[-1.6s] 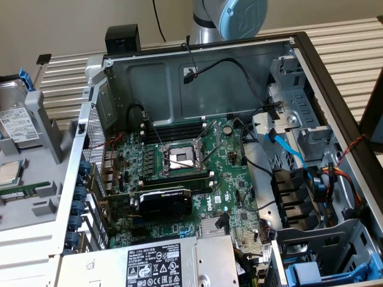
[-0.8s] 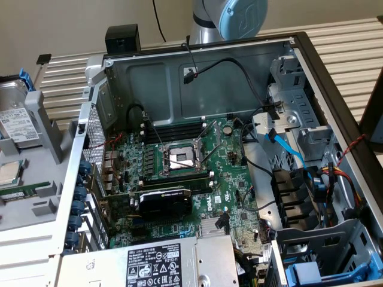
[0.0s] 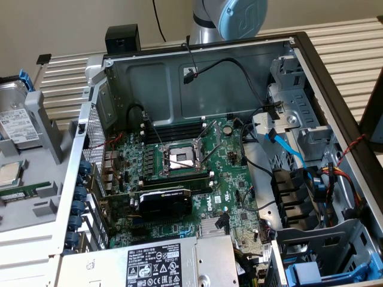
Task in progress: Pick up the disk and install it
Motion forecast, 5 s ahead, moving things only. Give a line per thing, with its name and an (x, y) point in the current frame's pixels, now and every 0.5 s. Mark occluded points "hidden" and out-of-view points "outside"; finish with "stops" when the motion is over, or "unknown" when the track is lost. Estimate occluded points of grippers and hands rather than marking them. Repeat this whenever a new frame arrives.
hard disk in blue caddy: (15, 114) (15, 114) (15, 114) (15, 114) (15, 112) (14, 110) (13, 108) (12, 98) (11, 85) (9, 73) (8, 60)

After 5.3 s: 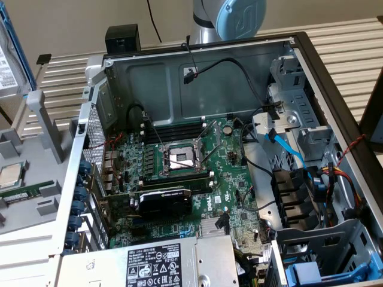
hard disk in blue caddy: (7, 53) (8, 45) (10, 38) (12, 32) (15, 27) (17, 22) (22, 17) (28, 13) (34, 10) (42, 8) (50, 7)

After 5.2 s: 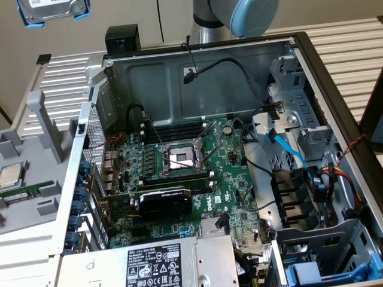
hard disk in blue caddy: (53, 6) (62, 6) (72, 5) (83, 5) (93, 6) (103, 7) (113, 9) (123, 11) (134, 14) (148, 16) (156, 17)

